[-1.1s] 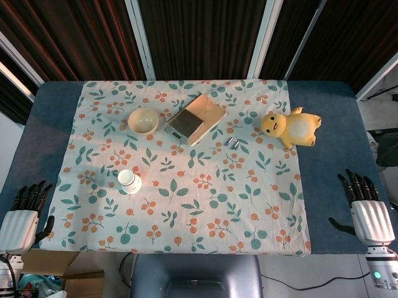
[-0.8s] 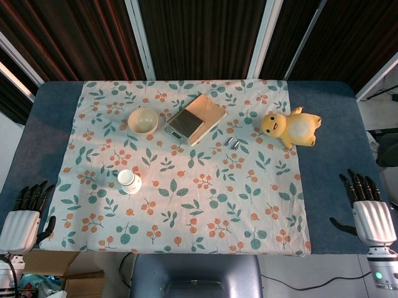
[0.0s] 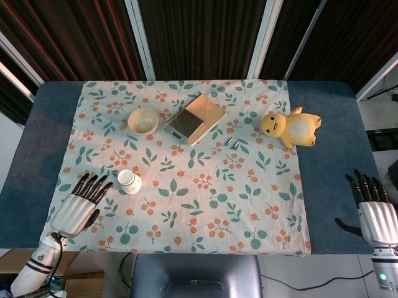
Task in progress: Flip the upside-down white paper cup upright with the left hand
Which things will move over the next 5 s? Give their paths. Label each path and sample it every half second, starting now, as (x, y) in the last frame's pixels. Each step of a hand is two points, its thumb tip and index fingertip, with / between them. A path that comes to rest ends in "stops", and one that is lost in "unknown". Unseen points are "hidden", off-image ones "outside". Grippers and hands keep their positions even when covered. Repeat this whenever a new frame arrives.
white paper cup: (129, 182) (129, 182) hidden (129, 182) (133, 183) (139, 186) (144, 191) stops
left robot hand: (98, 210)/(112, 183) (130, 203)/(149, 179) (133, 193)/(149, 176) (132, 190)/(147, 173) (131, 191)/(144, 174) (135, 195)/(146, 176) (143, 197)/(148, 180) (139, 202)/(148, 177) (146, 209)/(159, 182) (149, 208)/(164, 183) (147, 205)/(161, 181)

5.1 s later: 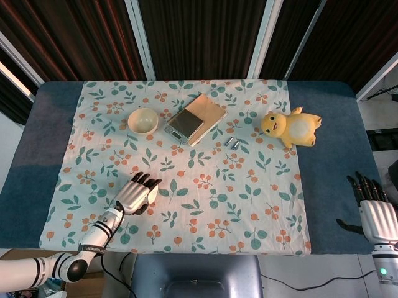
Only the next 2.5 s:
white paper cup: (145, 191) (147, 189) (155, 183) (147, 178) stops
left robot hand: (147, 205)/(160, 181) (151, 200)/(164, 176) (159, 190)/(161, 162) (150, 184)/(148, 165) (149, 188)/(151, 165) (141, 185)/(138, 155)

